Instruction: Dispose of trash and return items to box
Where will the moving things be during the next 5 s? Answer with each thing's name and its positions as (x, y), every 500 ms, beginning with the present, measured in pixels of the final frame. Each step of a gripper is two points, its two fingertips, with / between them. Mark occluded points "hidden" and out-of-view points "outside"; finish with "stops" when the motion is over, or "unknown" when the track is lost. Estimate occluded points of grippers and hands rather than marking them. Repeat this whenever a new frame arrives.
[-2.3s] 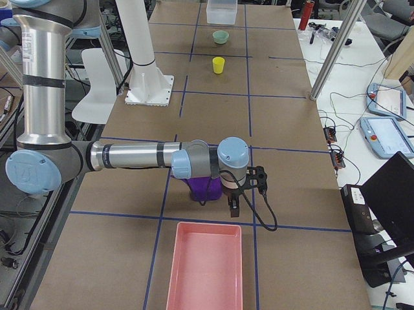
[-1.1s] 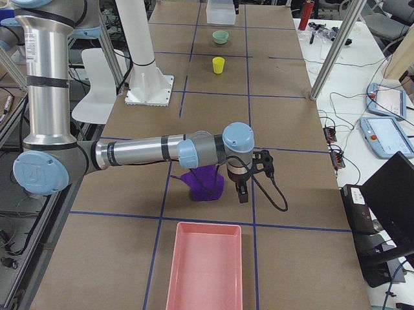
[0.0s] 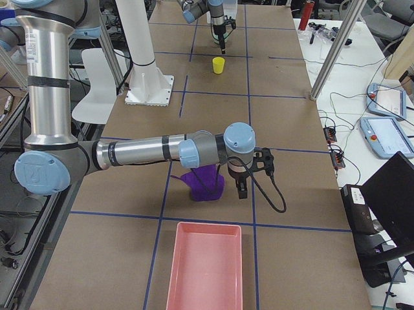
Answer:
purple cloth: (204, 183) (204, 183) (204, 183) (204, 183) (204, 183) (204, 183) (204, 183) (205, 183) (210, 183) (223, 167) (236, 155)
yellow cup: (219, 65) (219, 65) (219, 65) (219, 65) (231, 42) (244, 19) (254, 1) hidden hidden hidden (234, 0)
robot's left gripper: (223, 51)/(224, 57) (220, 56)/(221, 61) (218, 60)/(218, 65) (219, 63)/(219, 64) (230, 45)/(231, 45) (247, 15)/(247, 16) outside outside outside outside outside
robot's right gripper: (238, 173)/(242, 195) (238, 173)/(242, 195) (238, 173)/(241, 195) (238, 172)/(242, 193) (238, 164)/(240, 185) (229, 154)/(228, 171) (215, 163)/(213, 179) (211, 174)/(210, 184) (216, 172)/(216, 172) (226, 153)/(226, 153) (236, 137)/(236, 137)

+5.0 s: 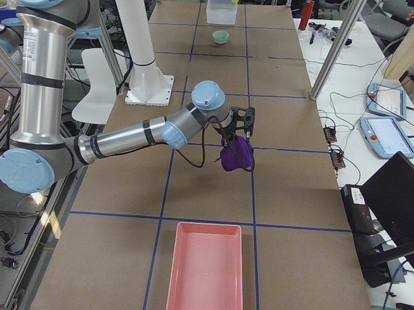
purple cloth: (235, 154) (236, 163) (237, 173) (238, 182) (229, 219) (220, 253) (212, 275) (212, 279) (212, 283) stops
yellow cup: (234, 0) (228, 3) (222, 6) (216, 8) (218, 8) (219, 8) (219, 7) hidden hidden hidden hidden
robot's left gripper: outside (228, 1)/(228, 1) (225, 7)/(225, 8) (234, 1)/(231, 5) outside/(240, 3) (237, 10)/(235, 15) (232, 15)/(230, 20) (227, 26)/(225, 31) (223, 32)/(222, 36) (220, 36)/(219, 40) (220, 38)/(220, 38)
robot's right gripper: (236, 138)/(235, 138) (244, 132)/(243, 133) (242, 143)/(242, 143) (236, 164)/(236, 164) (224, 201)/(224, 201) (214, 240)/(214, 241) (209, 265)/(209, 266) (213, 259)/(215, 277) (223, 237)/(225, 268) (230, 209)/(233, 237) (231, 177)/(232, 203)

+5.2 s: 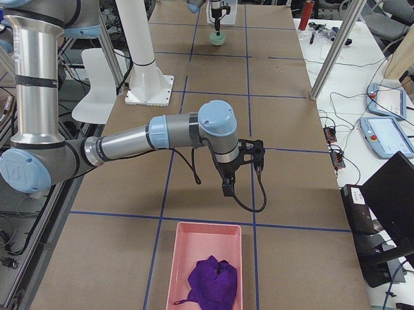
green bowl: (217, 38) (223, 24) (228, 11) (225, 7) (222, 3) (219, 2) (220, 4) (220, 7) stops
robot's left gripper: (219, 38)/(219, 38) (223, 28)/(223, 28) (231, 7)/(231, 7) outside outside outside outside outside outside outside/(242, 2) outside/(238, 3)
robot's right gripper: (233, 167)/(232, 191) (233, 157)/(232, 179) (233, 155)/(233, 177) (234, 155)/(233, 177) (233, 155)/(233, 177) (231, 157)/(230, 179) (226, 162)/(224, 184) (217, 172)/(215, 194) (211, 177)/(209, 200) stops

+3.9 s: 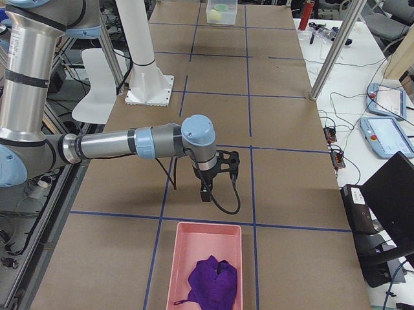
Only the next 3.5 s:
robot's left gripper: outside outside/(243, 1) outside/(239, 3) outside/(234, 4) stops
robot's right gripper: (211, 177)/(209, 199) (211, 177)/(209, 200) (211, 178)/(208, 201) (209, 184)/(206, 206) (206, 188)/(203, 210) (213, 190)/(211, 212) (224, 193)/(223, 216) (225, 192)/(224, 215)

